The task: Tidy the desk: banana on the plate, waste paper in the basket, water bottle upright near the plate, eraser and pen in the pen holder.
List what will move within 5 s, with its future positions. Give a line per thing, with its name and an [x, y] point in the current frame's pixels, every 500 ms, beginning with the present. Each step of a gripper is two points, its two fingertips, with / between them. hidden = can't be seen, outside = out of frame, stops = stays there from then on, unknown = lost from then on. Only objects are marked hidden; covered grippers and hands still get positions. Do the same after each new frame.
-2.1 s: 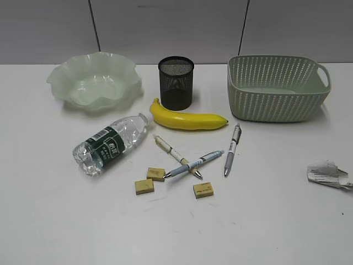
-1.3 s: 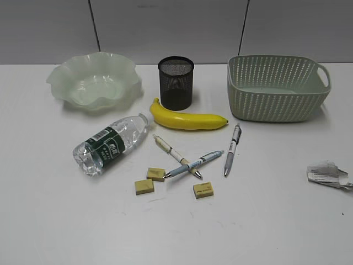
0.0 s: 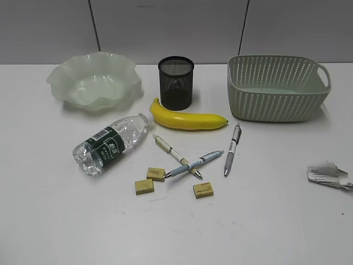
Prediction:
yellow banana: [186, 119] [186, 119] [186, 119] [186, 119] [186, 119] [186, 119] [186, 119] [186, 118] [186, 84] [186, 31] [103, 8]
robot's left gripper: outside outside outside/[19, 11] [144, 44]/[161, 57] [189, 80]/[199, 100] [206, 101]/[214, 121] [207, 104]/[214, 124] [209, 112]/[214, 128] [210, 101]/[214, 113] [222, 20]/[230, 35] outside/[150, 4]

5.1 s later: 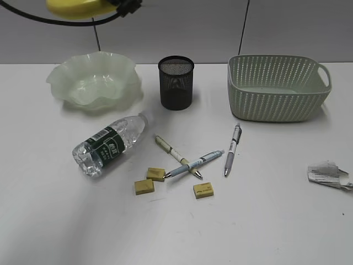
yellow banana: [88, 5] [94, 48] [97, 79] [98, 90] stops
robot's left gripper: outside/[137, 3] [120, 35]/[129, 45] [122, 67]/[130, 76] [119, 75]/[128, 84] [111, 40]/[125, 51] [56, 3]/[77, 11] outside outside stops

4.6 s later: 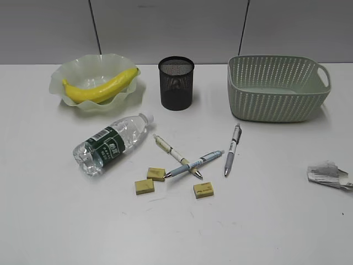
crumpled waste paper: [329, 176] [329, 176] [329, 176] [329, 183] [333, 137] [325, 105] [312, 83] [301, 67] [294, 60] [287, 52] [279, 55]
robot's right gripper: outside outside [325, 160]/outside [314, 179]/[336, 174] [334, 150]/[335, 150] [335, 25]/[335, 25] [296, 55]/[298, 55] [285, 60]/[310, 58] [290, 32]/[316, 31] [264, 38]/[291, 33] [265, 41]/[283, 39]

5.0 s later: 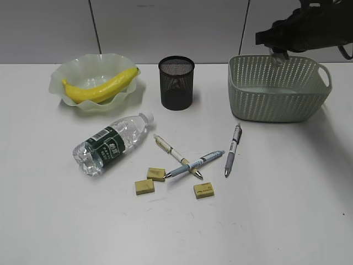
crumpled waste paper: [279, 56] [289, 67] [290, 82] [290, 88] stops
robot's left gripper: outside outside outside outside outside outside outside outside [53, 69]/[80, 76] [122, 90]/[143, 100] [121, 119]/[140, 130]
robot's right gripper: [268, 41]/[280, 40] [260, 46]/[288, 44] [262, 50]/[287, 48] [297, 66]/[324, 61] outside outside stops

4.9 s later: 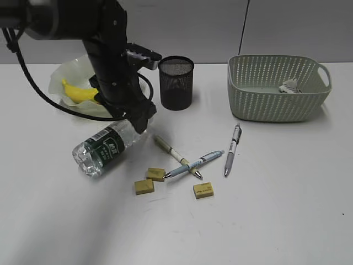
water bottle with green label: [111, 144] [112, 144] [111, 144] [111, 141] [123, 118] [105, 109] [93, 108] [93, 110] stops
robot's left gripper: [122, 117]/[142, 128] [118, 125]/[137, 137] [120, 127]/[136, 137] [117, 125]/[134, 135] [108, 94]/[124, 102] [88, 83]/[106, 92] [70, 81]/[89, 89] [72, 94]/[90, 102] [76, 100]/[94, 107] [71, 101]/[95, 111] [60, 93]/[87, 103]

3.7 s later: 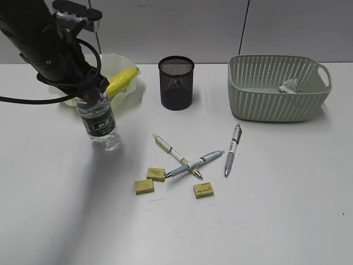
robot's left gripper: [76, 91]/[94, 98] [76, 100]/[94, 107] [69, 103]/[94, 113] [42, 88]/[70, 98] outside outside stops
robot's right gripper: outside outside outside outside outside outside outside outside outside [283, 79]/[315, 78] [236, 114]/[265, 118]

